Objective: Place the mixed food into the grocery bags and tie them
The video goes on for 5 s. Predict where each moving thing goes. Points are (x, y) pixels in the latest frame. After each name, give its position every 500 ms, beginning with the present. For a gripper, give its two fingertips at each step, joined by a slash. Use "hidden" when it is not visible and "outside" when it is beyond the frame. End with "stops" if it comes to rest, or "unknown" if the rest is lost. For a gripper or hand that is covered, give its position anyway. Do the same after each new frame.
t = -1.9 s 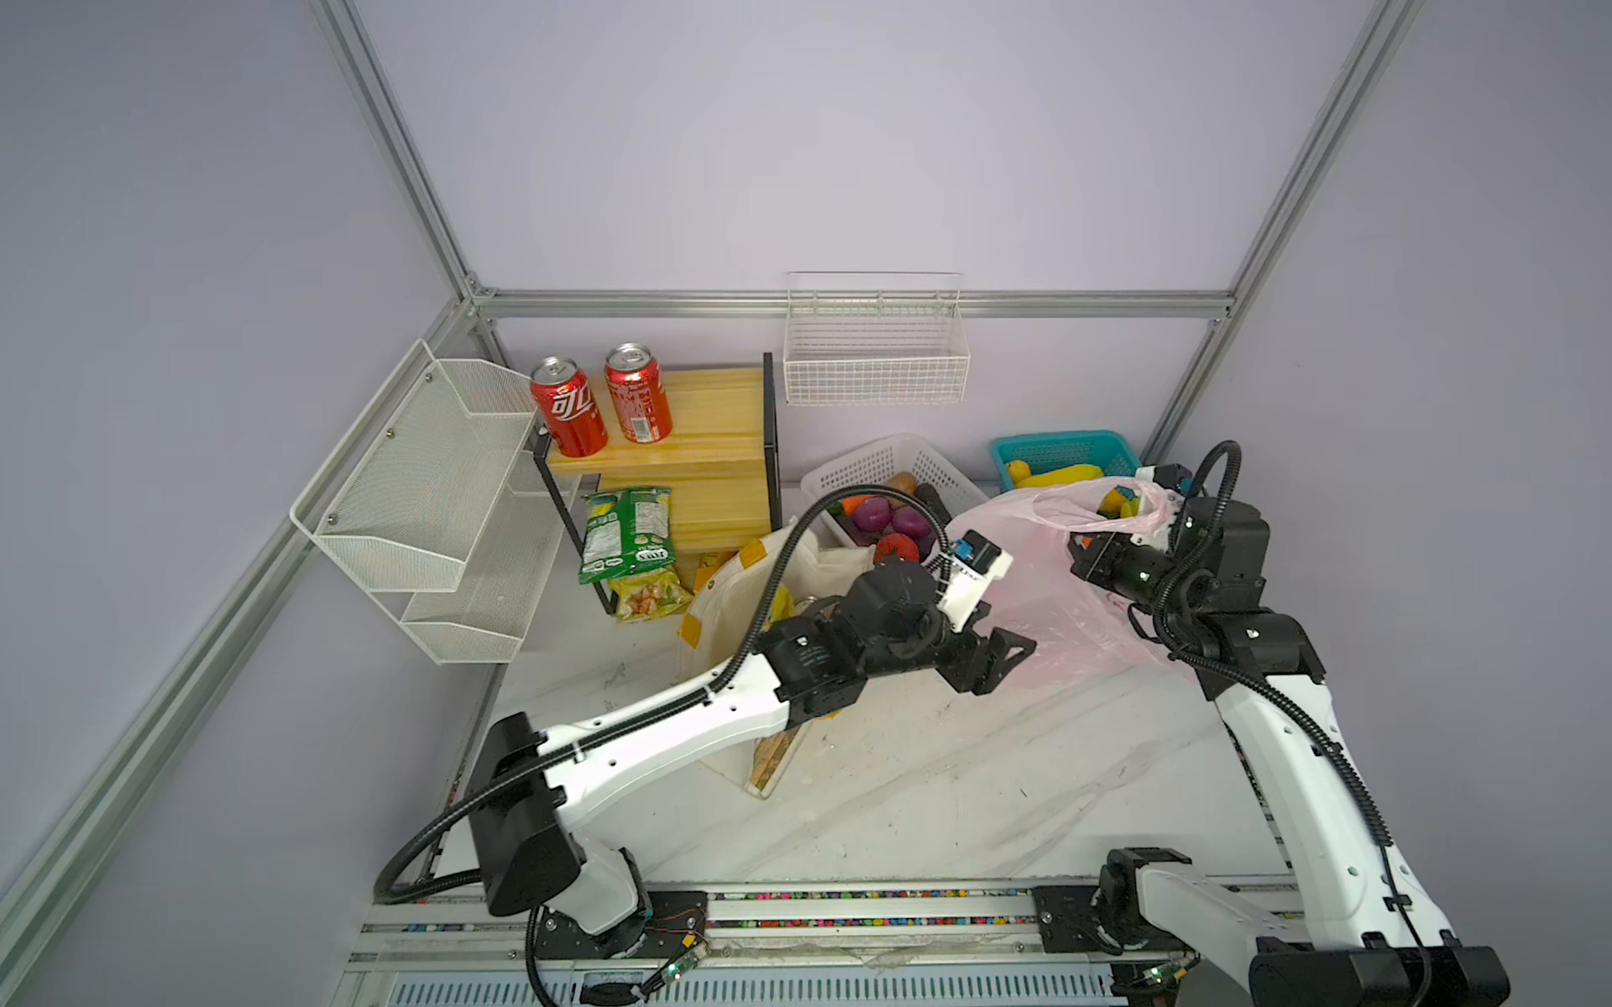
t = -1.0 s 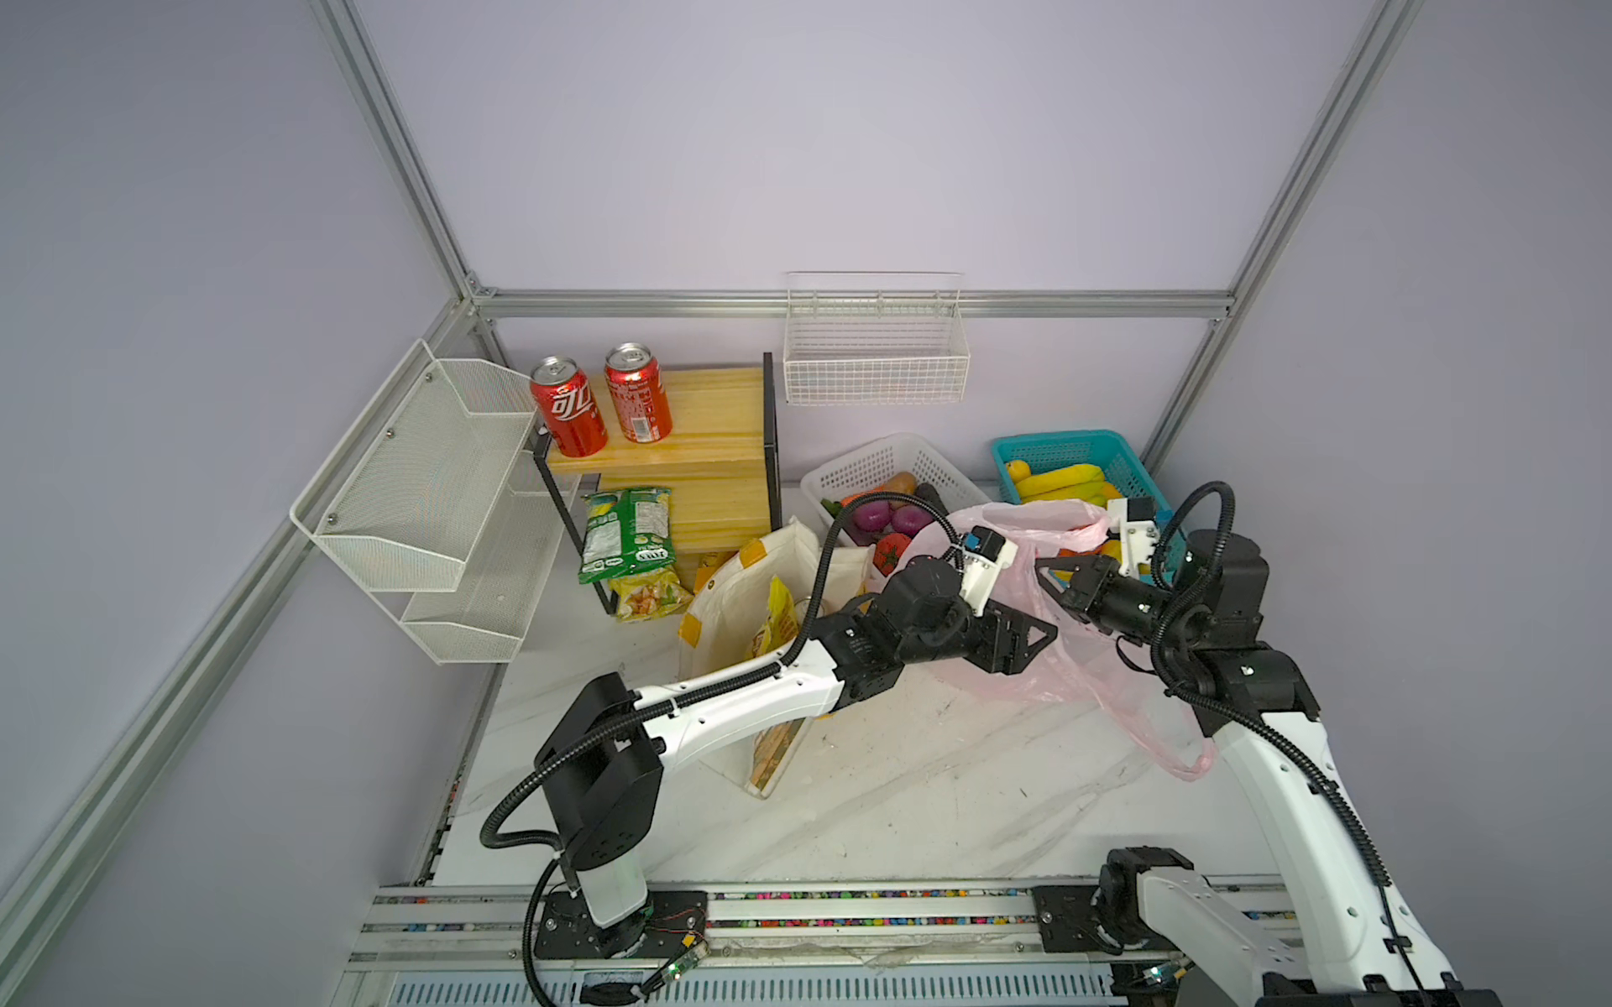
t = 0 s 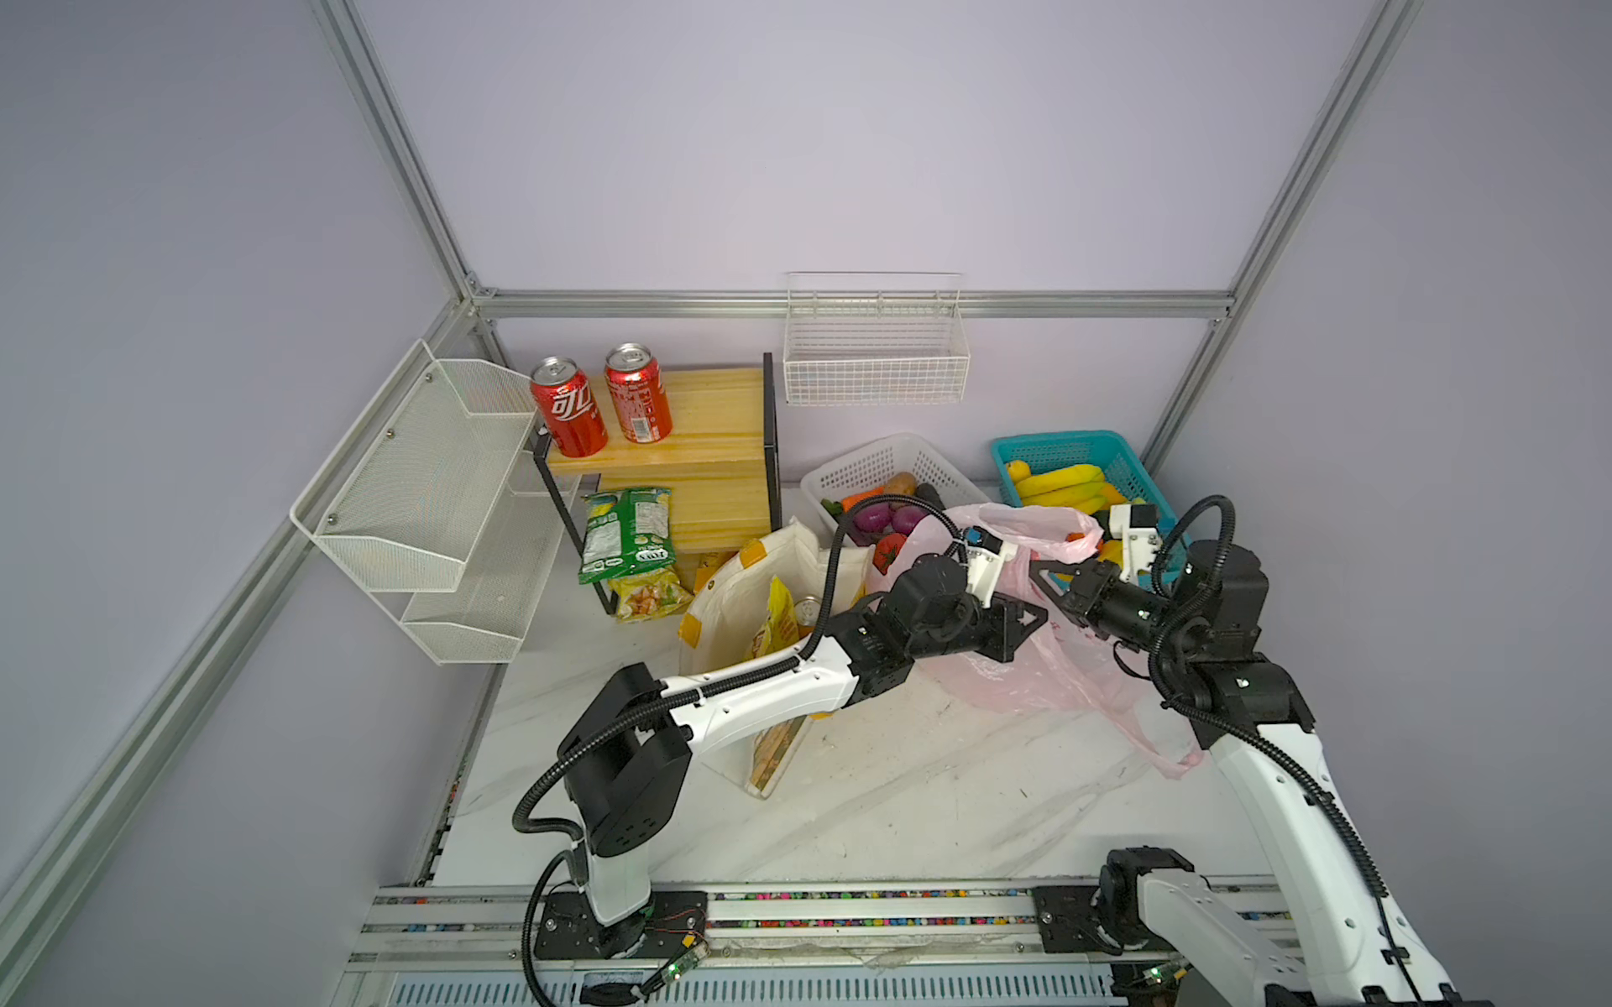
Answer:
pink plastic grocery bag: (1038, 619) (1023, 637) (994, 654) (982, 660) (963, 663) (938, 658) stops
robot's left gripper: (1045, 613)/(1046, 614) (962, 619)/(963, 619) (944, 639)/(945, 639) (923, 656)/(924, 656) (915, 675)/(916, 675) (869, 613)/(870, 613) (862, 612)/(863, 611) (862, 608)/(862, 608) (863, 601)/(863, 600) stops
robot's right gripper: (1030, 566)/(1030, 567) (1095, 567)/(1096, 567) (1094, 605)/(1096, 605) (1070, 608)/(1072, 608) (1024, 623)/(1026, 623) (1012, 587)/(1039, 590) (1015, 536)/(1060, 537) (1098, 481)/(1145, 505) (1121, 525)/(1161, 549) (1114, 534)/(1138, 547) (1122, 530)/(1132, 536)

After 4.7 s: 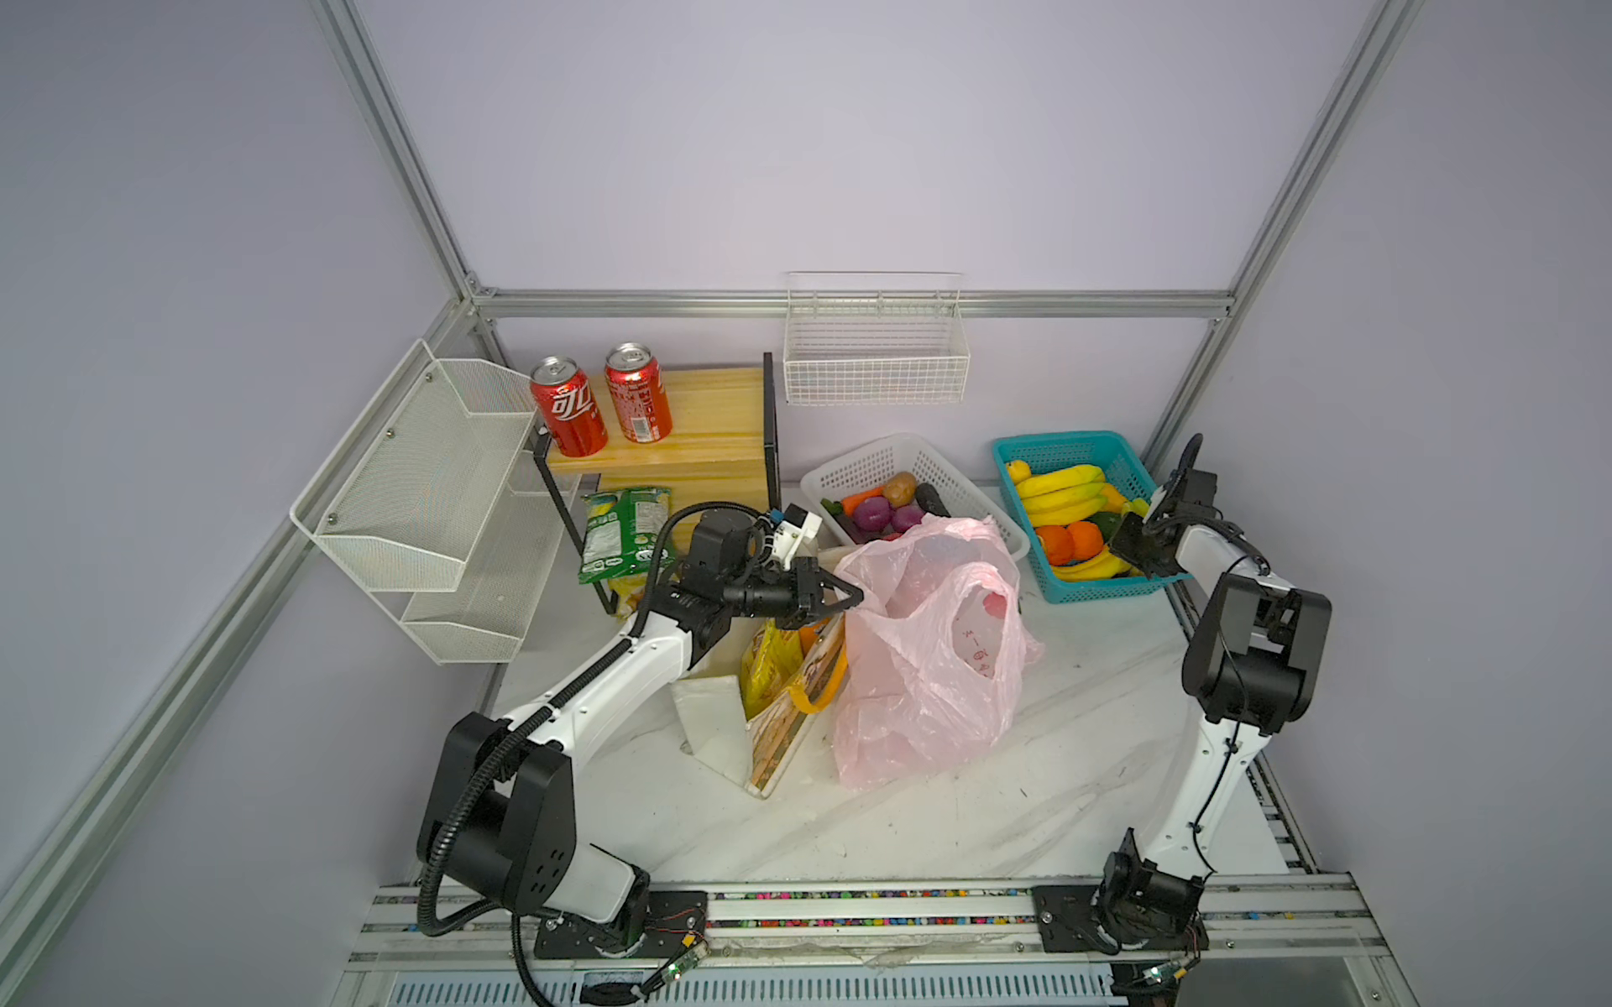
yellow banana bunch: (1108, 551) (1111, 568) (1114, 584) (1096, 592) (1045, 585) (996, 618) (957, 652) hidden hidden hidden hidden
robot's right gripper: (1111, 540)/(1126, 548) (1145, 506)/(1156, 512) (1163, 514)/(1176, 520) (1154, 562)/(1168, 567) (1088, 536)/(1100, 539) (984, 572)/(995, 574) (959, 605)/(972, 604) (934, 621)/(963, 617) (1036, 558)/(1075, 563) (1077, 515)/(1126, 536) (1080, 520)/(1118, 542)

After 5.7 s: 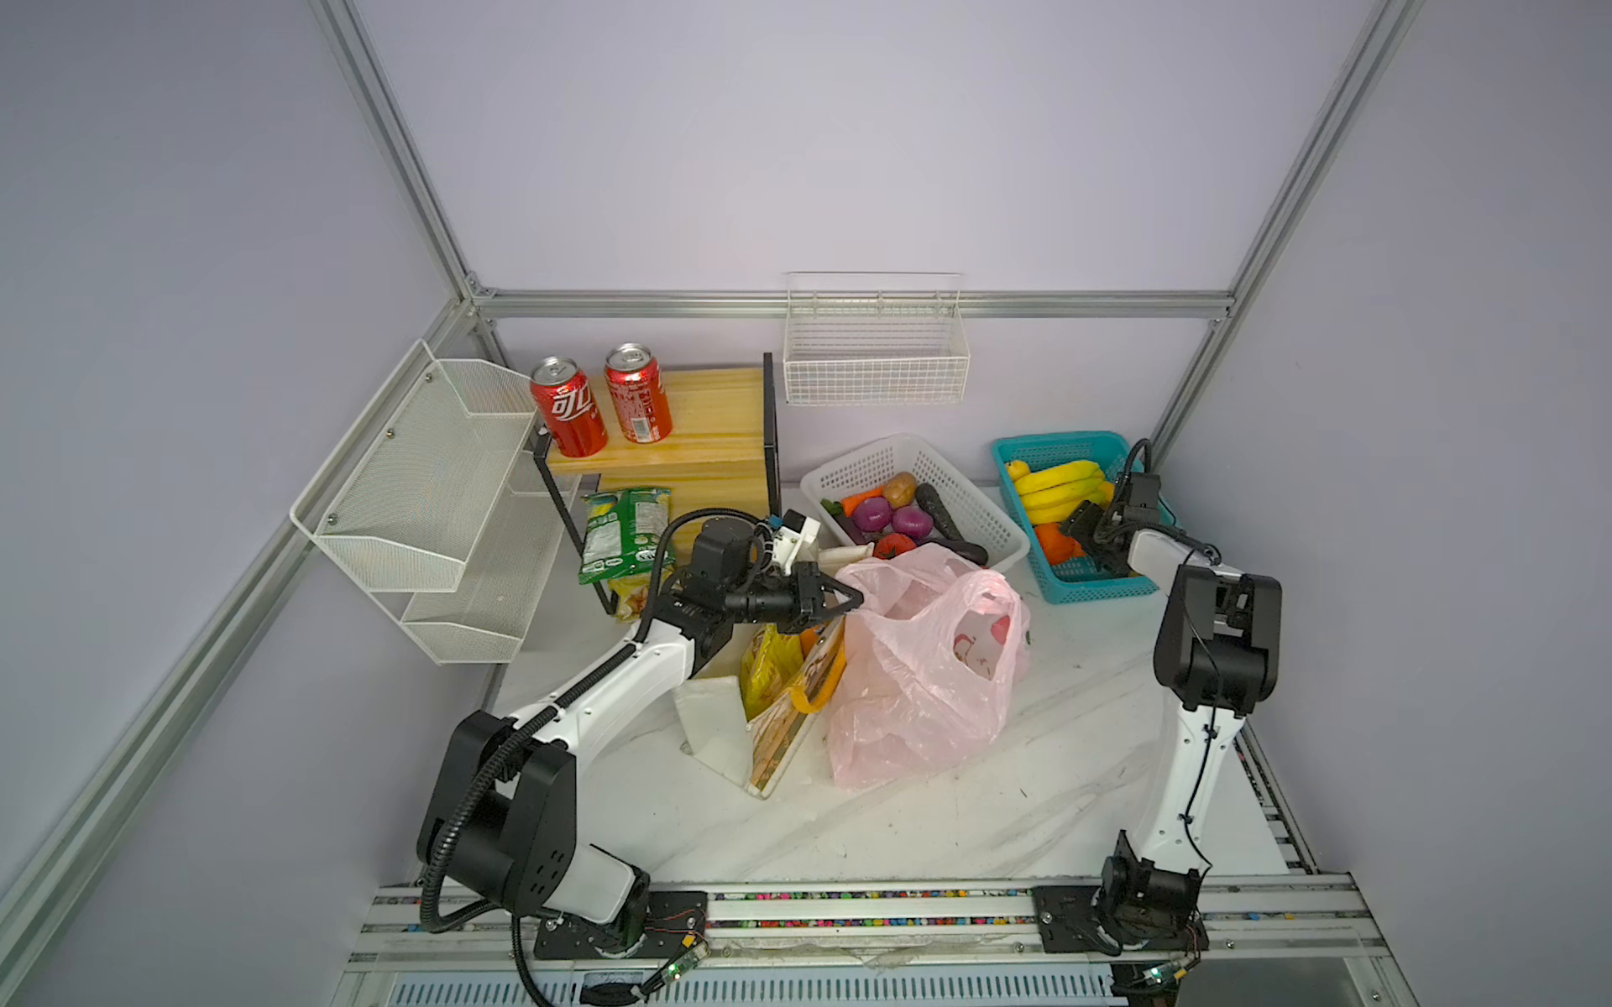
orange fruit: (1078, 536) (1086, 526) (1093, 534) (1059, 609) hidden hidden hidden hidden hidden hidden hidden
robot's right gripper: (1067, 519)/(1098, 544) (1076, 514)/(1102, 535) (1083, 520)/(1111, 540) (1064, 613)/(1092, 629) (1002, 629)/(1025, 639) (931, 637)/(953, 639) (932, 654)/(964, 655) (937, 660)/(981, 660) (961, 645)/(1005, 644) (1030, 591)/(1079, 602) (1073, 520)/(1120, 542)

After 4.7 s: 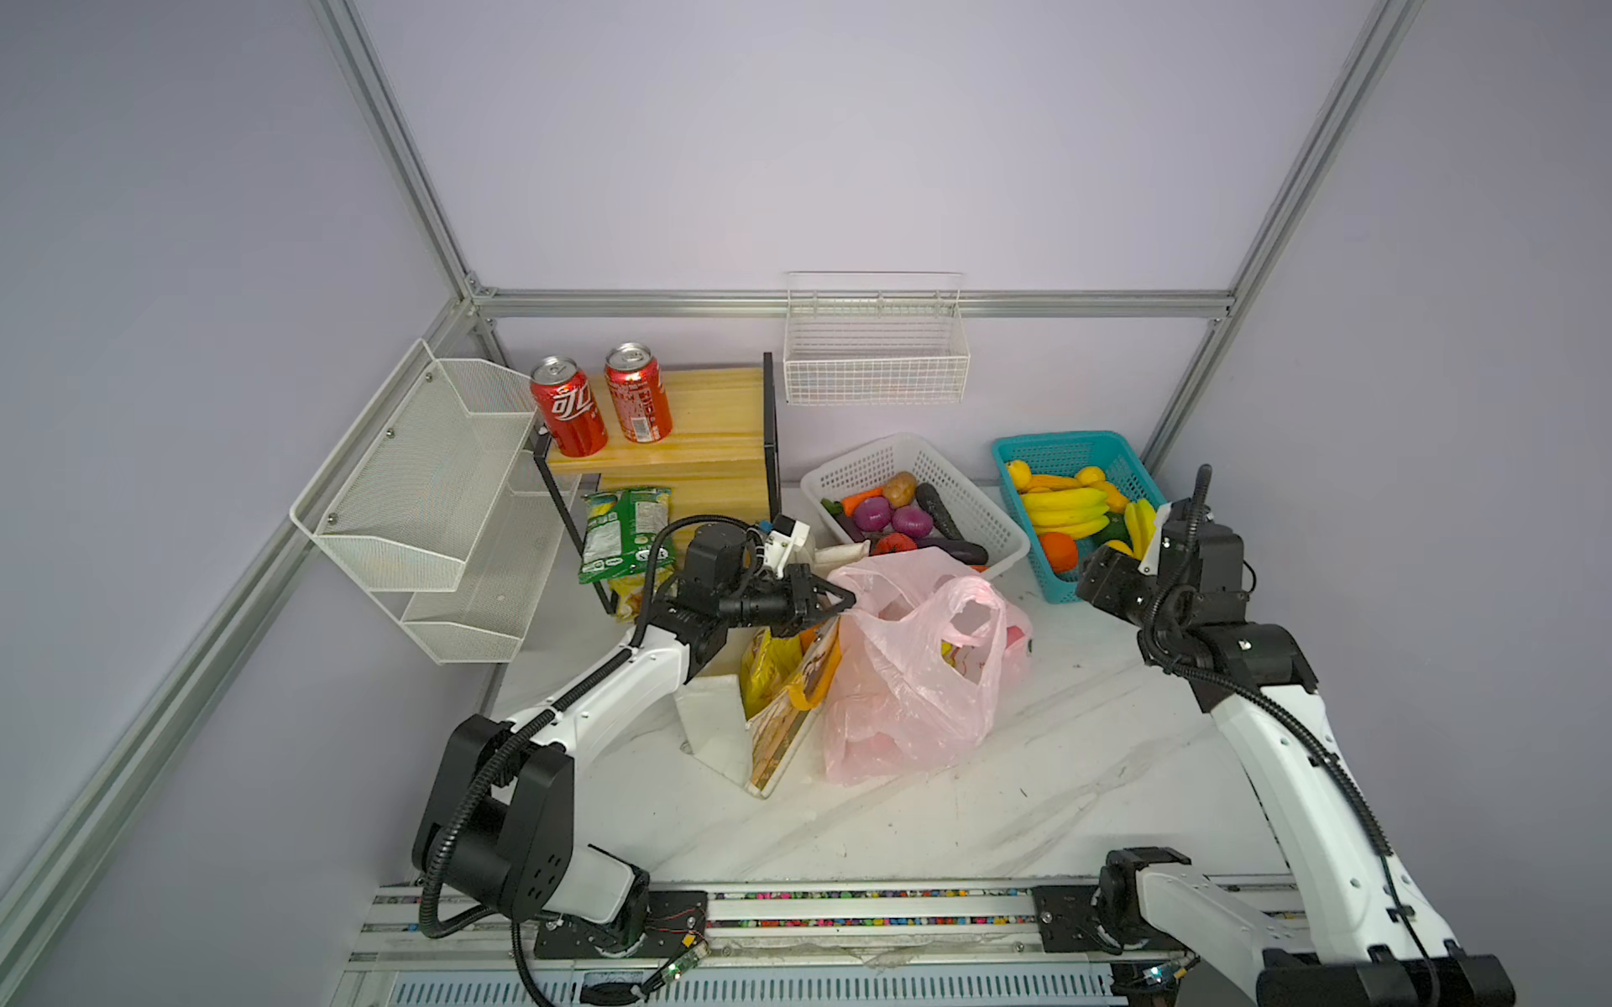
red-orange fruit: (1058, 551) (1060, 554) (1062, 557) (1062, 559) (1060, 559) (1061, 562) (1064, 563) (1069, 560) (1063, 603) (1051, 666) (994, 645)
robot's right gripper: (1080, 562)/(1129, 583) (1072, 520)/(1116, 543) (1043, 532)/(1082, 553) (1052, 530)/(1077, 544) (1084, 488)/(1119, 508) (1057, 530)/(1099, 551) (1043, 548)/(1080, 564) (1060, 521)/(1094, 537) (1056, 577)/(1091, 593) (1032, 643)/(1063, 657) (974, 609)/(1003, 618)

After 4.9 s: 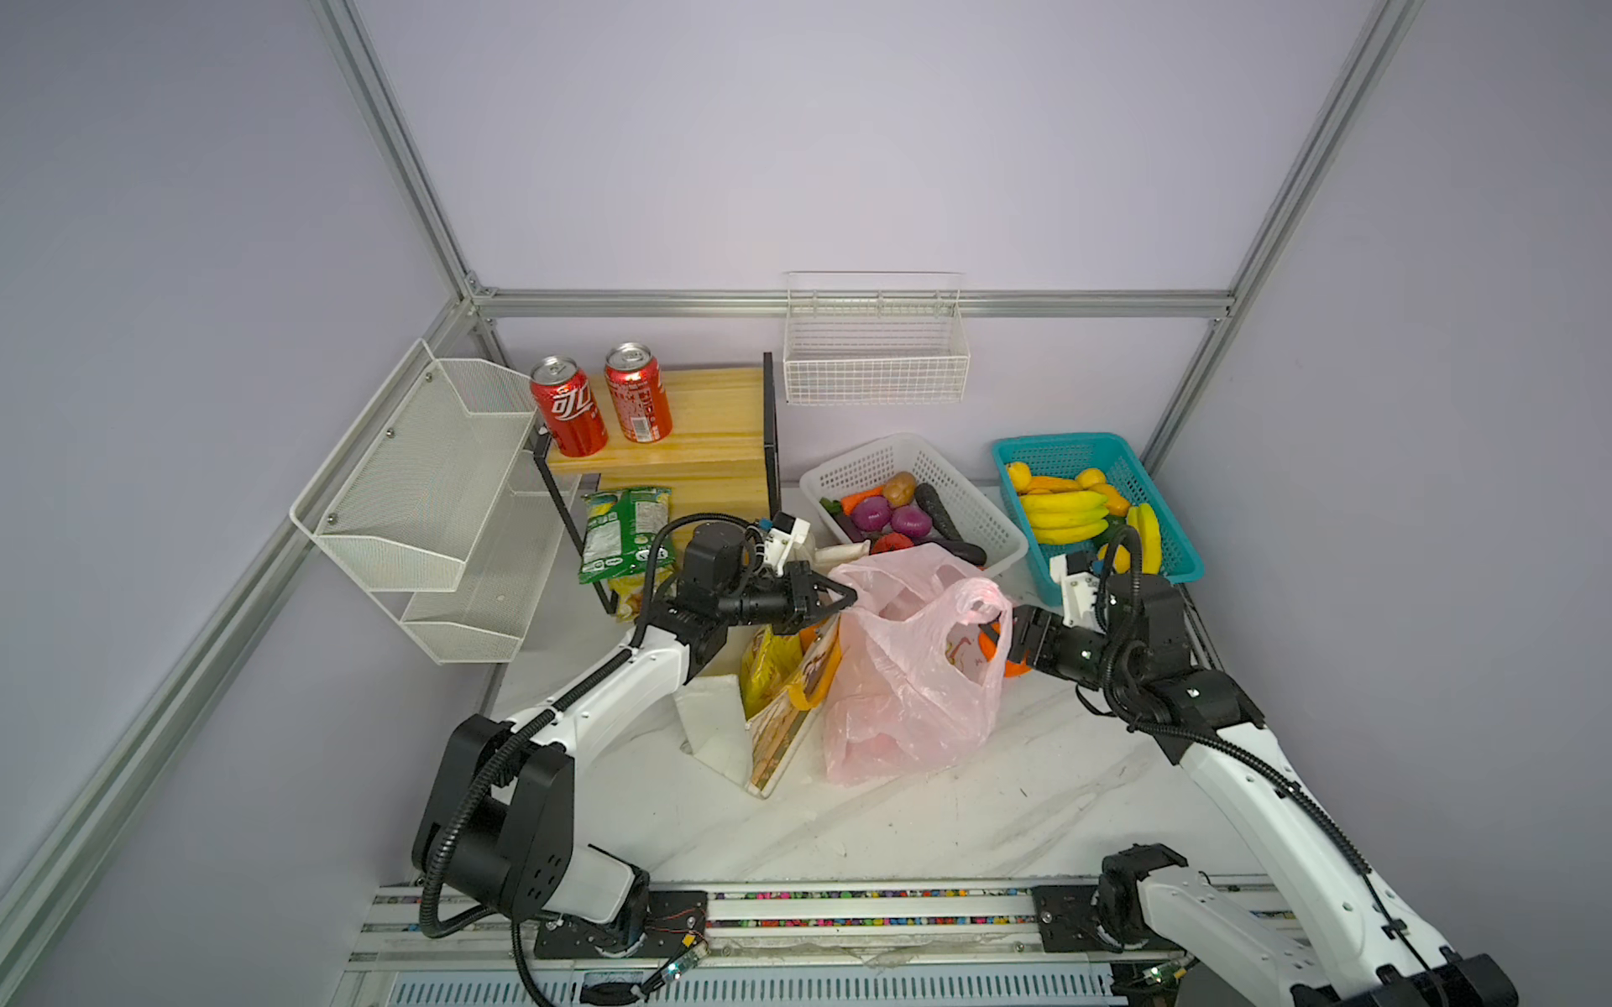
red-orange fruit: (1005, 650) (960, 632) hidden hidden hidden hidden hidden hidden hidden hidden hidden
robot's left gripper: (854, 596)/(855, 596) (854, 596)/(855, 596) (854, 597)/(855, 596) (854, 597)/(855, 597) (854, 598)/(855, 597) (854, 598)/(855, 597) (854, 598)/(855, 597) (854, 598)/(855, 597) (854, 598)/(855, 597) (854, 600)/(855, 599) (815, 556)/(843, 554)
robot's right gripper: (983, 623)/(1012, 633) (914, 608)/(943, 610) (901, 657)/(936, 650) (917, 642)/(966, 634) (978, 621)/(1029, 611) (949, 596)/(1013, 570) (939, 586)/(993, 557) (975, 632)/(1031, 626) (950, 619)/(1007, 596) (936, 585)/(946, 577) (944, 541)/(946, 541)

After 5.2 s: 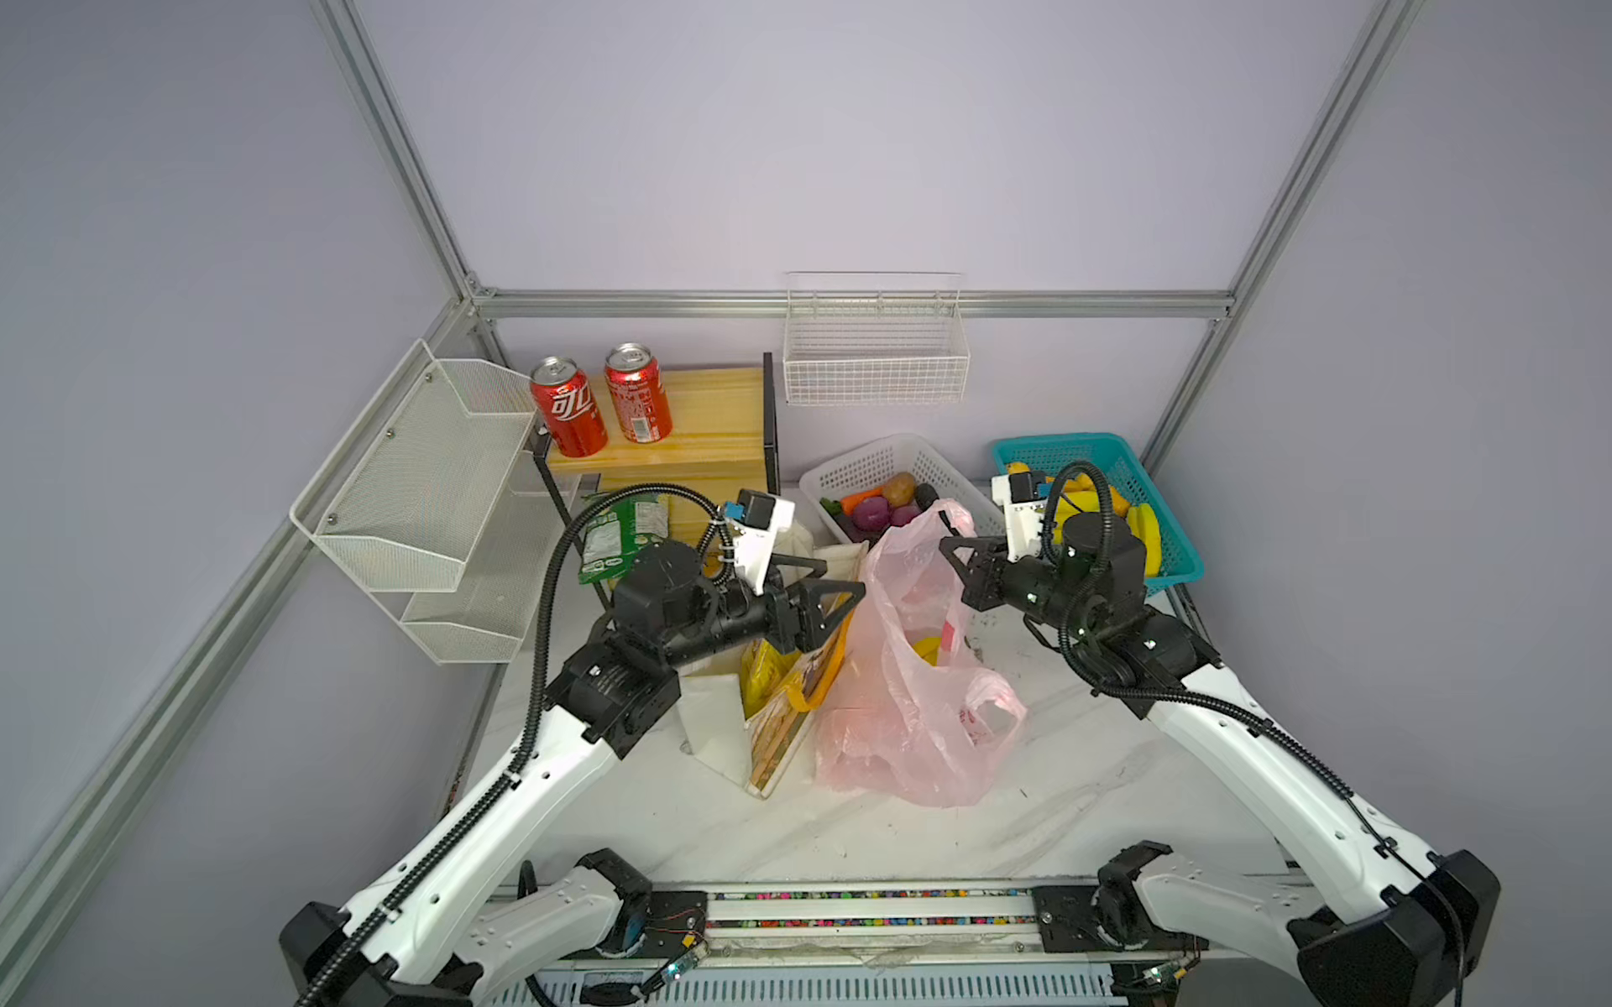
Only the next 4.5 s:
pink plastic grocery bag: (914, 675) (944, 675) (944, 675) (938, 671) (922, 652) (955, 631) stops
robot's left gripper: (828, 566)/(863, 588) (935, 671)/(958, 742) (993, 647)/(1018, 703) (1035, 654)/(1040, 663) (904, 553)/(905, 555) (866, 497)/(867, 498) (864, 501)/(869, 504) (809, 497)/(850, 521) (869, 516)/(907, 570) (910, 503)/(940, 566)
robot's right gripper: (942, 542)/(944, 542) (936, 549)/(937, 549) (933, 550)/(934, 550) (935, 548)/(937, 548) (1001, 516)/(1003, 516) (1056, 520)/(1058, 519) (1037, 550)/(1038, 550) (1027, 539)/(1029, 539) stops

